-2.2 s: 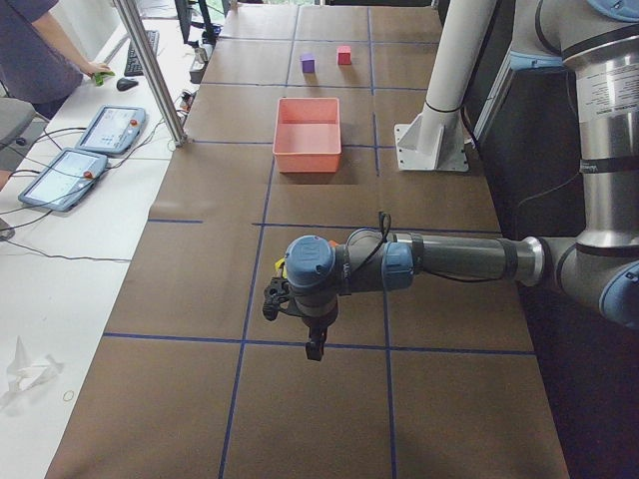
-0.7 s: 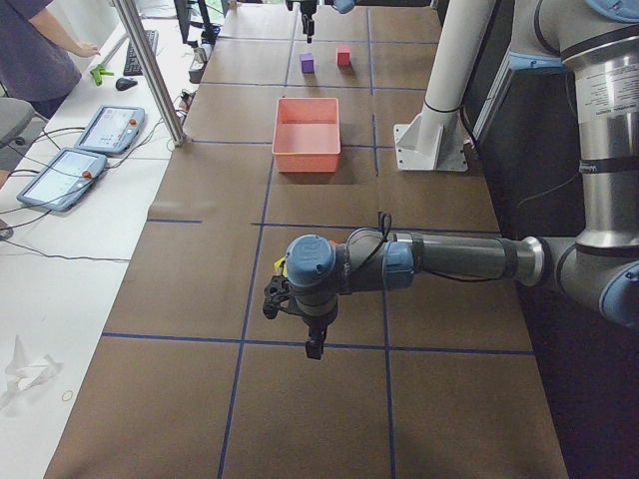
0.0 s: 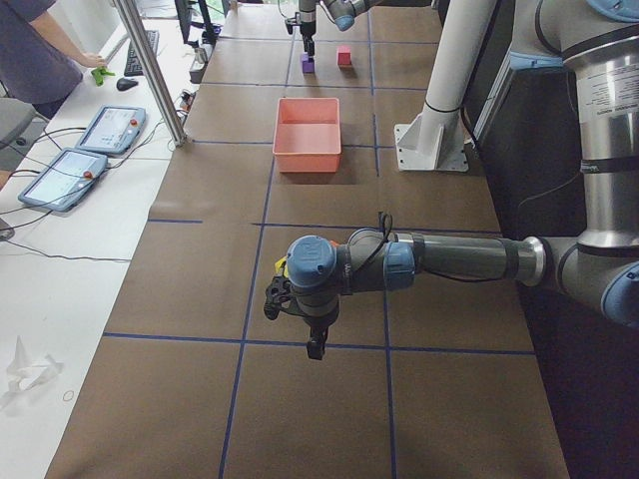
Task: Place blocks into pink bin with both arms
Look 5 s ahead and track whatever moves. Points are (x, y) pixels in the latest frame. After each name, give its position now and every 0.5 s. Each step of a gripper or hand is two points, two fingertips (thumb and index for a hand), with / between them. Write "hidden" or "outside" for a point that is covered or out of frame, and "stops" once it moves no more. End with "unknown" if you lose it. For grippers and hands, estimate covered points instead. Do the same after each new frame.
purple block: (308, 63) (303, 64) (298, 65) (302, 79) (309, 99) (319, 118) (326, 129) stops
robot's left gripper: (320, 351)/(328, 315) (320, 351)/(328, 315) (320, 351)/(328, 315) (320, 351)/(328, 314) (309, 341)/(320, 306) (281, 320)/(299, 289) (268, 290)/(285, 262) (271, 270)/(292, 248) (274, 274)/(295, 256) (280, 280)/(300, 262) (282, 281)/(301, 263)
robot's right gripper: (311, 64)/(307, 55) (313, 72)/(309, 63) (306, 73)/(303, 67) (291, 85)/(292, 79) (299, 106)/(303, 99) (318, 125)/(322, 114) (318, 116)/(321, 104) (309, 94)/(310, 82) (308, 84)/(307, 73) stops

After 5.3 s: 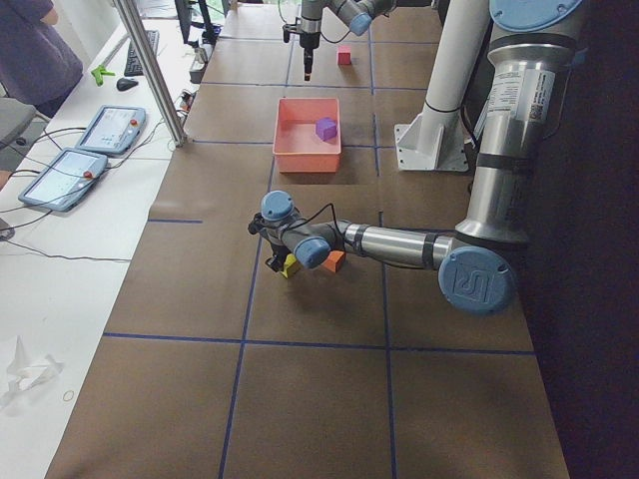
yellow block: (288, 265) (289, 215) (291, 165) (297, 136) (309, 147) (313, 151) stops
green-handled reacher tool: (101, 75) (101, 75) (101, 75) (101, 75) (101, 75) (96, 70) (89, 63) (79, 50) (66, 23) (44, 30) (31, 33)
human hand (person's right) on the left: outside outside outside (86, 56)/(90, 64) (100, 63)/(105, 71) (102, 61)/(107, 69) (97, 54)/(102, 62) (87, 38)/(91, 46) (65, 6)/(69, 11) (49, 36)/(54, 43) (37, 53)/(43, 62)
robot's left gripper: (282, 270)/(294, 258) (275, 232)/(284, 220) (273, 176)/(278, 163) (301, 134)/(303, 122) (309, 129)/(310, 111) (309, 129)/(310, 110) (309, 128)/(310, 110) (309, 129)/(310, 111) (309, 130)/(310, 112) (311, 137)/(315, 119) (317, 163)/(328, 147)
robot's right gripper: (308, 83)/(307, 71) (304, 70)/(303, 60) (314, 44)/(308, 34) (331, 28)/(324, 19) (335, 34)/(331, 26) (336, 47)/(334, 38) (341, 54)/(339, 45) (344, 58)/(340, 48) (346, 62)/(343, 53) (341, 65)/(338, 59) (322, 75)/(322, 69)

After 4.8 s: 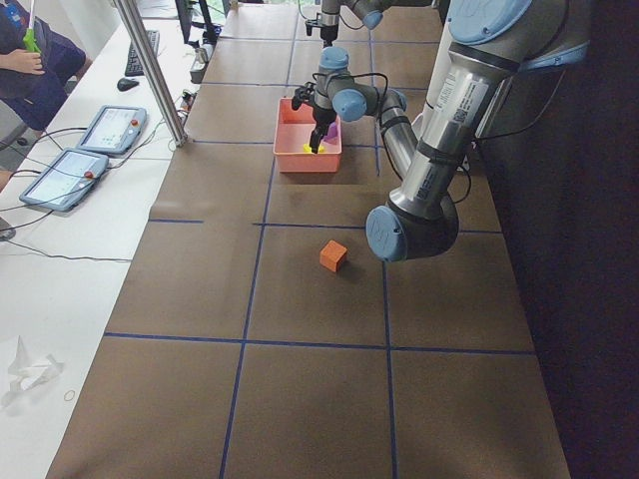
orange block: (332, 256) (332, 256) (332, 256) (332, 256) (332, 256) (332, 256) (332, 258) (332, 259) (326, 237) (321, 214) (315, 191)
green-handled reacher tool: (30, 35) (34, 29) (38, 24) (42, 18) (38, 30) (33, 41) (31, 40) (29, 33) (28, 35) stops
human hand (person's right) on the left: (38, 56)/(44, 65) (35, 47)/(41, 55) (33, 38)/(38, 46) (30, 29)/(35, 36) (29, 44)/(35, 53) (27, 60)/(35, 70) (24, 58)/(32, 70) (20, 48)/(28, 62) (18, 50)/(25, 65) (15, 53)/(23, 67) (13, 55)/(20, 70)
robot's left gripper: (314, 152)/(323, 136) (324, 186)/(338, 170) (331, 217)/(347, 200) (326, 247)/(343, 230) (322, 254)/(337, 235) (317, 258)/(331, 238) (317, 264)/(332, 244) (326, 268)/(340, 247) (334, 265)/(343, 250) (328, 238)/(335, 225) (304, 175)/(309, 163)
robot's right gripper: (328, 72)/(327, 65) (318, 84)/(319, 76) (313, 106)/(316, 96) (312, 112)/(316, 99) (312, 112)/(316, 99) (314, 111)/(318, 98) (315, 110)/(318, 97) (315, 110)/(319, 97) (314, 109)/(318, 96) (308, 100)/(311, 87) (308, 75)/(307, 64)

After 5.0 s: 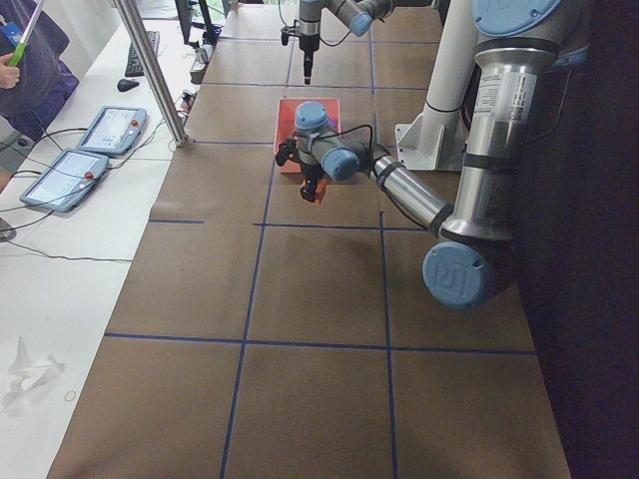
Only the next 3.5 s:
orange block: (315, 191) (310, 142) (306, 94) (307, 103) (309, 112) (310, 118) stops
robot's left gripper: (304, 175)/(309, 163) (304, 127)/(305, 117) (307, 104)/(307, 94) (302, 123)/(305, 105) (283, 170)/(295, 151) (261, 246)/(279, 223) (278, 340)/(295, 307) (294, 362)/(307, 326)
robot's right gripper: (308, 75)/(307, 64) (308, 51)/(304, 41) (311, 38)/(306, 28) (316, 26)/(309, 17) (327, 8)/outside outside stops

